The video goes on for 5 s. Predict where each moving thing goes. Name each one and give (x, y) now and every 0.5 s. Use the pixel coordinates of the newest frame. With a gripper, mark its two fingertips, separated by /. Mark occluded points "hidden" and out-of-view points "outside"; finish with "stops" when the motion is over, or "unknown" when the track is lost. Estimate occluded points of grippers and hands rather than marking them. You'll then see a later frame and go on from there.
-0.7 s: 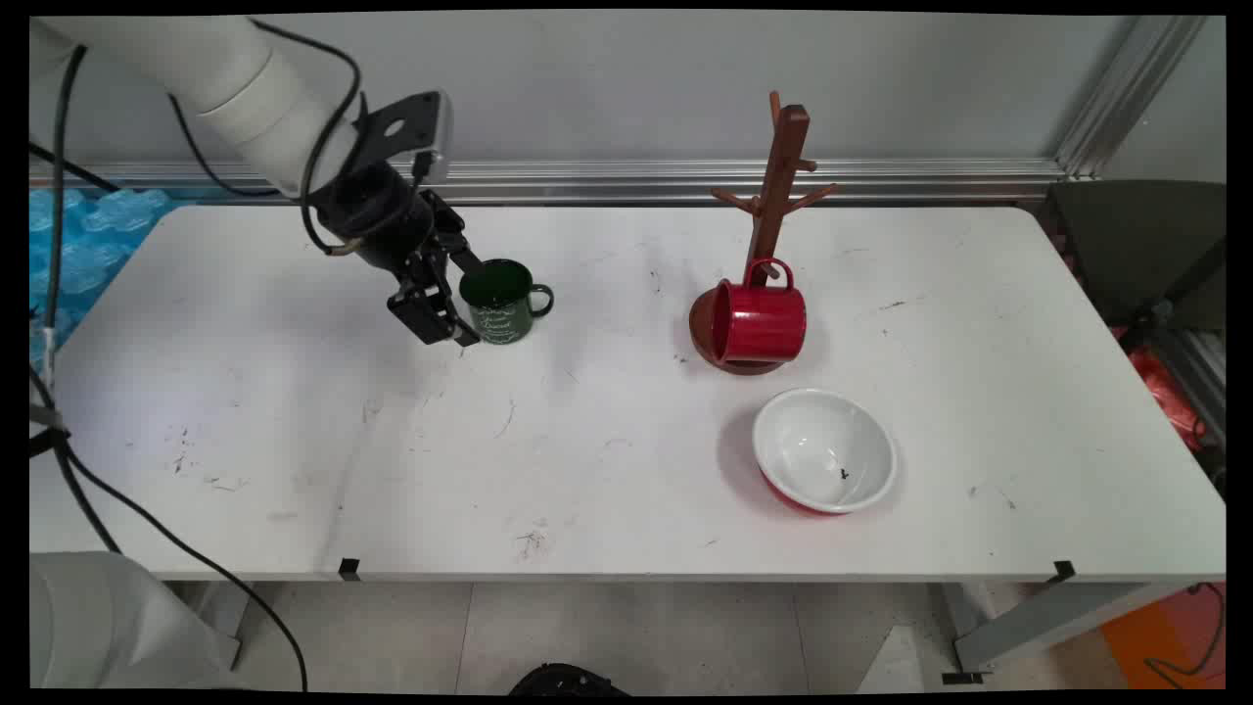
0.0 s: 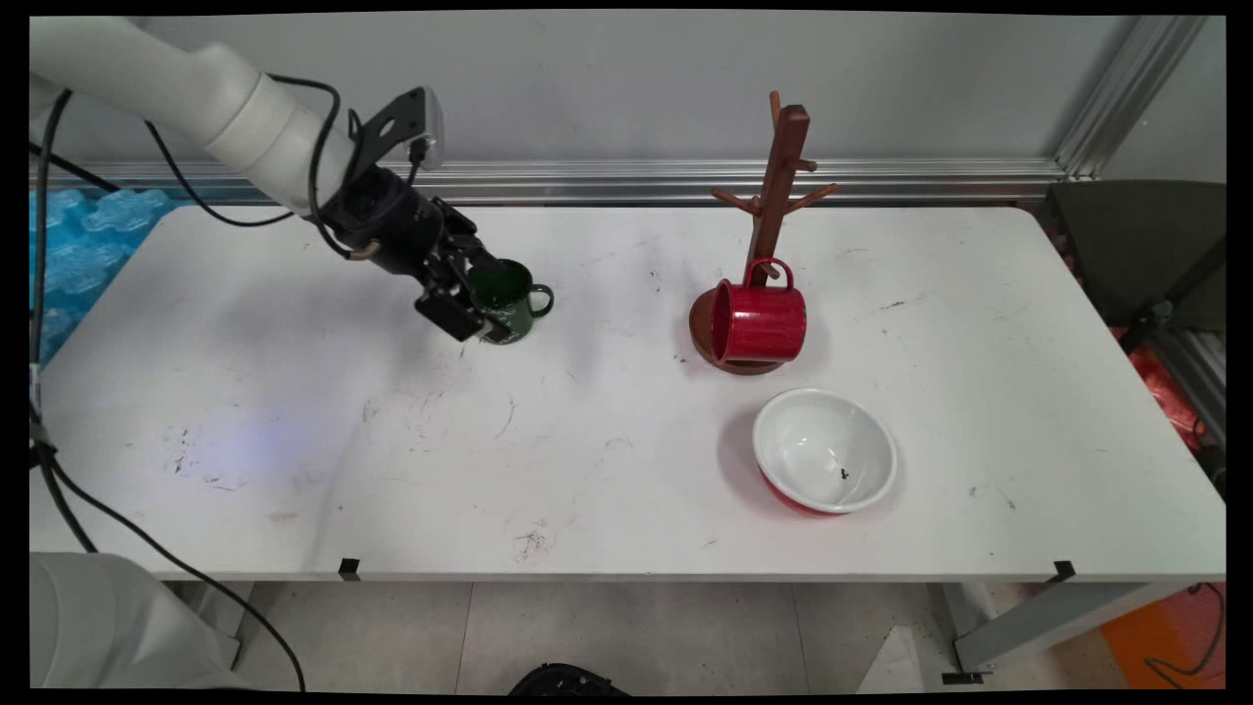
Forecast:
robot gripper: (503, 335)/(497, 270) (555, 343)/(544, 284) (615, 348)/(599, 293) (676, 351)/(654, 298) (717, 349)/(694, 302) (740, 345)/(723, 309) (752, 344)/(738, 315) (756, 344)/(744, 320) (758, 339)/(751, 326) (764, 337)/(758, 326) (774, 337)/(767, 325)

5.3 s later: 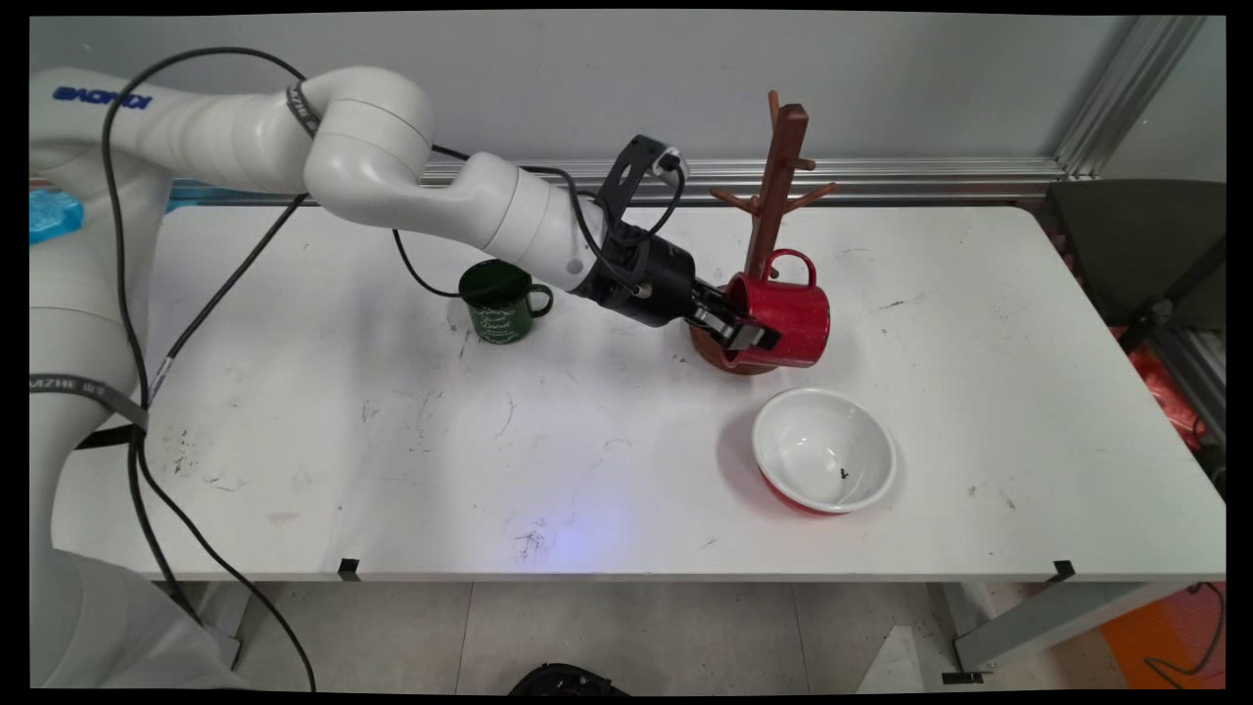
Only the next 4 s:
red mug: (779, 319) (751, 326) (696, 339) (617, 342) (557, 333) (527, 333) (509, 339) (507, 351) (509, 354)
robot gripper: (777, 341)/(769, 329) (748, 351)/(743, 337) (685, 364)/(684, 349) (601, 368)/(602, 352) (535, 358)/(540, 344) (505, 362)/(511, 346) (488, 366)/(493, 352) (484, 378)/(490, 365) (486, 384)/(491, 370)

